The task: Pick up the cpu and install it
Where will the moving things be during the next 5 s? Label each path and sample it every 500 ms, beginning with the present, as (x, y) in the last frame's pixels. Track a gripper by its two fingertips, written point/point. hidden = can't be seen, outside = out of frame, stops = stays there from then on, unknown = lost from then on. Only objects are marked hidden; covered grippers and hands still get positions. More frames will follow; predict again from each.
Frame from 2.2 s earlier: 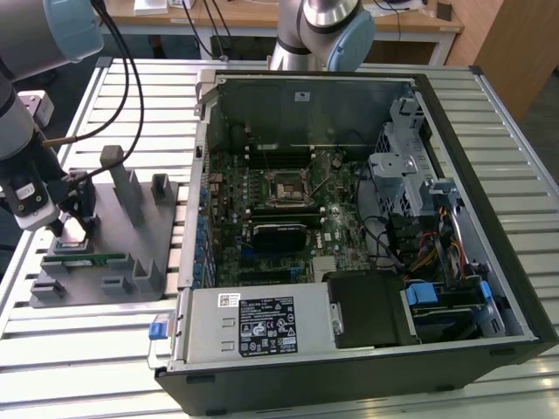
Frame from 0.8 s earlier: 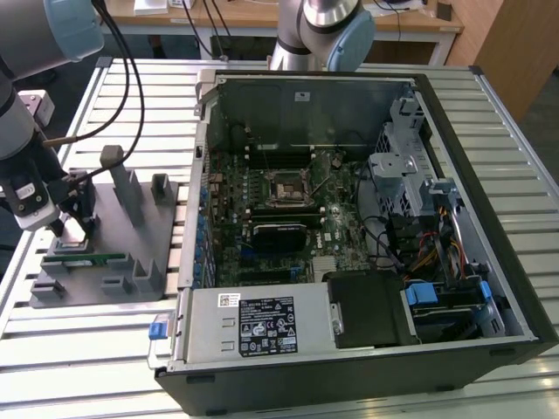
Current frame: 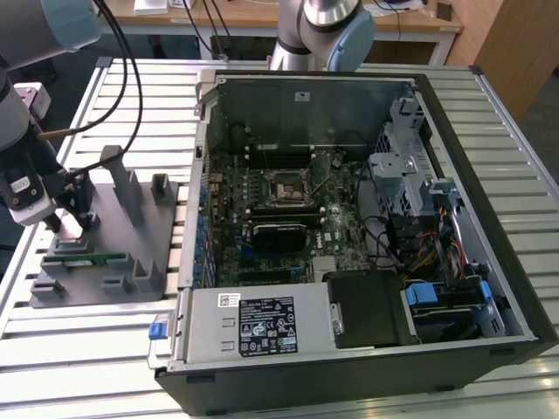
silver square CPU: (71, 226) (68, 222) (65, 219) (62, 215) (60, 212) (59, 211) (58, 210) (57, 208) (54, 204) stops
black two-finger gripper: (55, 230)/(86, 229) (52, 227)/(84, 225) (49, 223)/(81, 221) (46, 219)/(78, 217) (44, 215)/(76, 214) (43, 215)/(75, 213) (42, 213)/(74, 212) (40, 211)/(73, 210) (38, 208)/(72, 207) stops

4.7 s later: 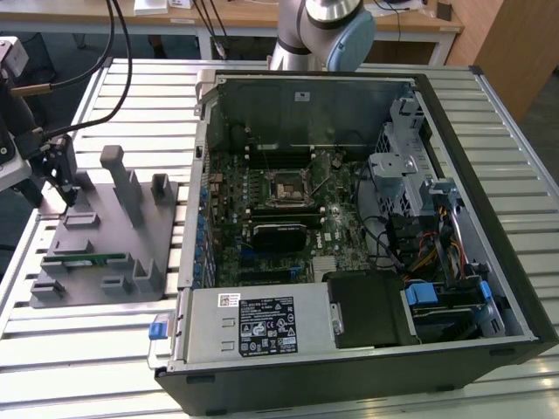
silver square CPU: (53, 203) (53, 202) (52, 200) (50, 198) (47, 194) (44, 190) (39, 184) (37, 180) (34, 176) (31, 171) (27, 168)
black two-finger gripper: (37, 206)/(71, 205) (36, 205)/(70, 205) (35, 204)/(69, 203) (33, 201)/(67, 201) (31, 198)/(65, 197) (26, 193)/(62, 191) (22, 188)/(58, 186) (19, 184)/(56, 182) (16, 181)/(54, 179) (13, 176)/(50, 174) (9, 172)/(47, 170)

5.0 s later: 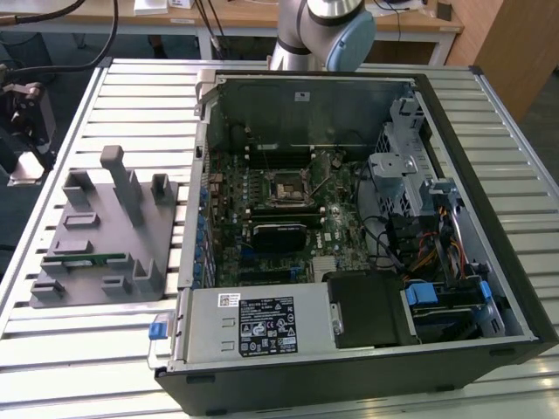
silver square CPU: (27, 168) (22, 161) (15, 151) (6, 137) (2, 122) (0, 112) (0, 109) (0, 105) (6, 104) (15, 104) (25, 104)
black two-finger gripper: (9, 172)/(47, 170) (3, 165)/(42, 163) (0, 155)/(36, 153) (0, 141)/(28, 139) (0, 126)/(20, 124) (0, 116)/(16, 113) (0, 112)/(18, 110) (0, 109)/(19, 107) (0, 108)/(27, 106) (2, 107)/(36, 106) (6, 107)/(47, 106)

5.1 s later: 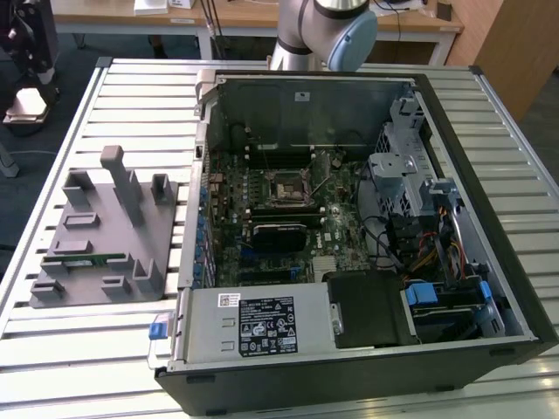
silver square CPU: (27, 104) (38, 104) (49, 104) (60, 104) (71, 104) (82, 104) (93, 104) (103, 104) (112, 104) (121, 104) (131, 105)
black two-finger gripper: (7, 107)/(49, 106) (18, 107)/(60, 106) (29, 107)/(71, 106) (40, 107)/(82, 107) (51, 107)/(93, 107) (62, 107)/(103, 107) (73, 108)/(114, 107) (83, 108)/(123, 108) (93, 109)/(133, 108) (102, 109)/(142, 108) (112, 110)/(151, 109)

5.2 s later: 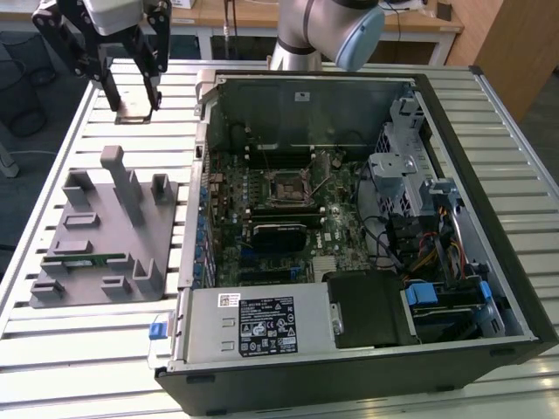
silver square CPU: (134, 105) (142, 106) (150, 107) (159, 108) (169, 108) (180, 110) (189, 111) (201, 111) (212, 111) (220, 110) (227, 109)
black two-finger gripper: (115, 110)/(155, 109) (123, 111)/(163, 109) (131, 112)/(171, 110) (140, 112)/(179, 110) (150, 113)/(189, 111) (162, 113)/(200, 112) (170, 114)/(209, 113) (183, 115)/(221, 113) (193, 115)/(232, 113) (201, 114)/(239, 112) (209, 113)/(246, 111)

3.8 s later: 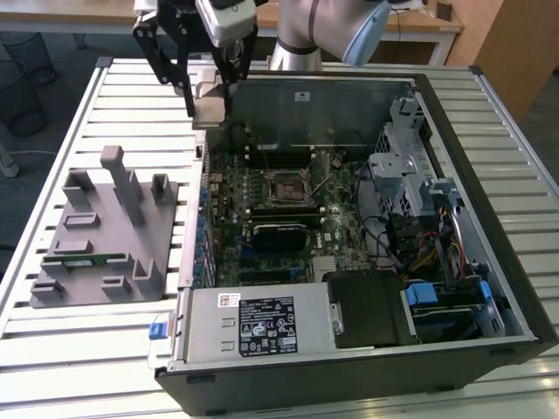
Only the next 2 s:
silver square CPU: (209, 112) (216, 111) (224, 109) (232, 108) (240, 107)
black two-finger gripper: (190, 115)/(229, 113) (198, 114)/(236, 112) (206, 113)/(244, 111) (214, 112)/(251, 110) (221, 111)/(258, 110)

